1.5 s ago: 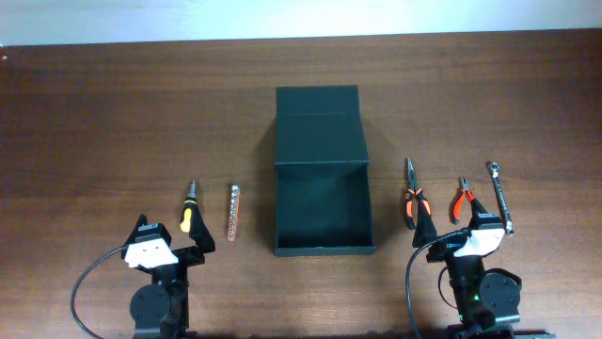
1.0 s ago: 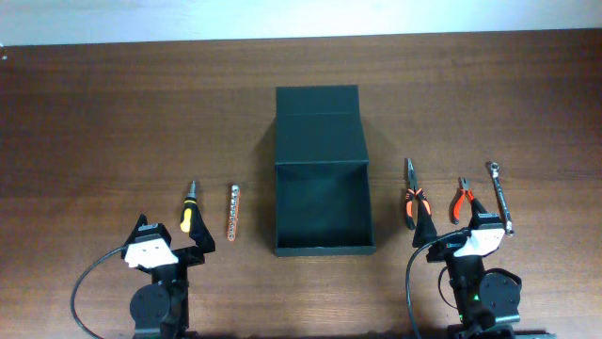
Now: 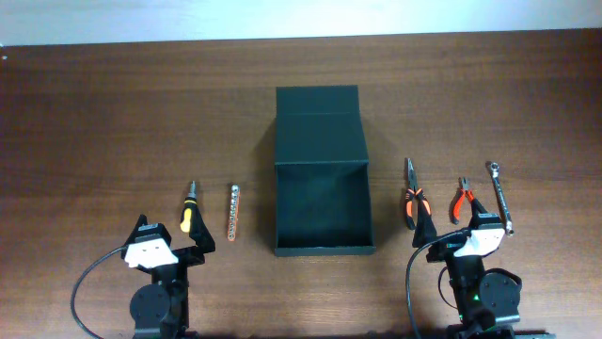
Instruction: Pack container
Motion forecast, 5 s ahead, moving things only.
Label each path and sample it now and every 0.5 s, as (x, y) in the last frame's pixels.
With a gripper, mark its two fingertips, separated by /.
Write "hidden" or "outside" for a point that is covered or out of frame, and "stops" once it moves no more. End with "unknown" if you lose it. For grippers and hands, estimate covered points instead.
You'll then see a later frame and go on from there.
robot's right gripper: (423, 204)/(471, 201) (423, 204)/(471, 201) (430, 206)/(479, 207) (447, 183)/(504, 183) (426, 188)/(476, 181) (451, 167)/(499, 165) (498, 157)/(548, 155) (445, 171)/(486, 164) (434, 184)/(473, 177) (467, 181)/(511, 177) (484, 184)/(526, 182)

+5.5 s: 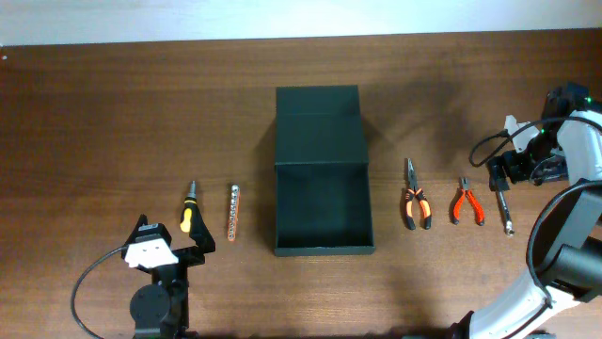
robot's right gripper: (493, 189)/(536, 181) (491, 187)/(532, 177) (487, 188)/(526, 181) (482, 192)/(520, 186) (484, 193)/(522, 187) (483, 192)/(523, 187) (483, 191)/(523, 187) (481, 195)/(521, 193) (481, 195)/(521, 193) (485, 196)/(527, 193) (485, 196)/(526, 194)

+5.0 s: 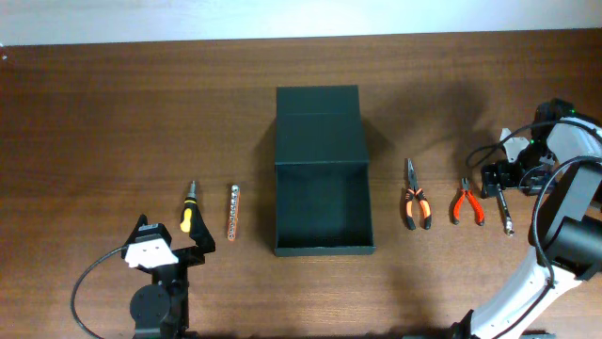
silver wrench: (501, 198) (501, 198) (501, 198) (505, 199) (507, 200) (510, 193) (509, 160) (450, 121) (370, 138) (334, 166) (335, 193)
robot's right gripper: (485, 196)/(526, 194) (491, 197)/(519, 196) (499, 197)/(511, 197) (503, 197)/(507, 197) (503, 196)/(507, 196) (506, 192)/(507, 192) (515, 145)/(515, 145) (449, 104)/(450, 104) (358, 137)/(358, 137) (327, 164)/(329, 162) (331, 192)/(333, 191)

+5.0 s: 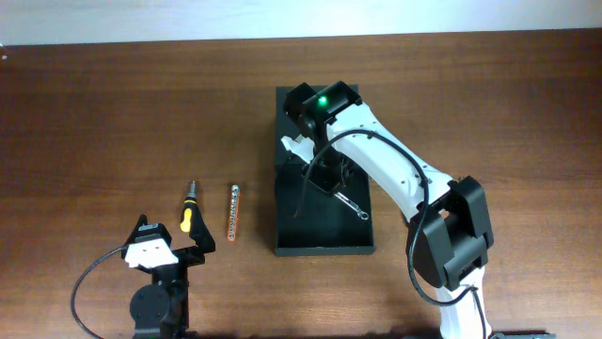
silver wrench: (335, 193) (328, 194) (327, 200) (321, 204) (321, 209) (324, 216) stops
robot's right gripper: (331, 192)/(333, 191) (324, 194)/(325, 192) (321, 200)/(322, 198) (319, 209)/(321, 207) (318, 209)/(319, 207) (319, 218)/(325, 210) (317, 212)/(329, 196) (345, 148)/(383, 118) (446, 147)/(504, 135) (453, 187)/(507, 182) (491, 177)/(544, 189)

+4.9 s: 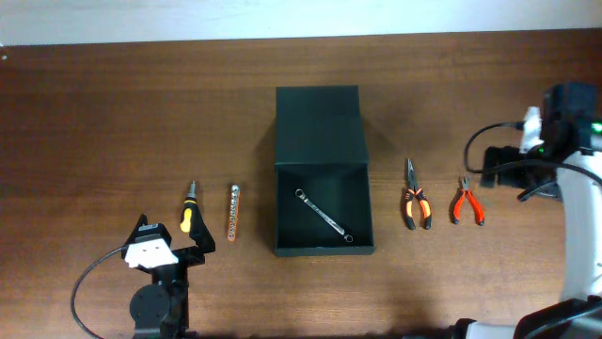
robot's right gripper: (486, 178)/(539, 189) (479, 186)/(527, 193) (477, 190)/(523, 187) (466, 204)/(509, 201) (483, 207)/(527, 209) (475, 211)/(517, 212) (473, 209)/(515, 208) (471, 207)/(511, 202) stops

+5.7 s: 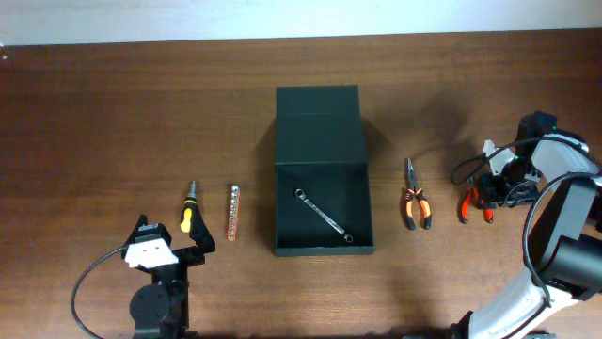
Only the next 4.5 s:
small red-handled cutting pliers: (475, 201) (481, 199) (482, 197) (484, 188) (489, 179) (440, 172) (390, 166) (340, 159) (340, 172) (336, 184)
robot's right gripper: (480, 207)/(501, 204) (486, 205)/(494, 204) (487, 204)/(493, 203) (489, 200)/(490, 200) (496, 187)/(496, 187) (498, 135)/(498, 135) (403, 143)/(403, 143) (349, 159)/(350, 158) (350, 177)/(350, 177) (337, 195)/(337, 195)

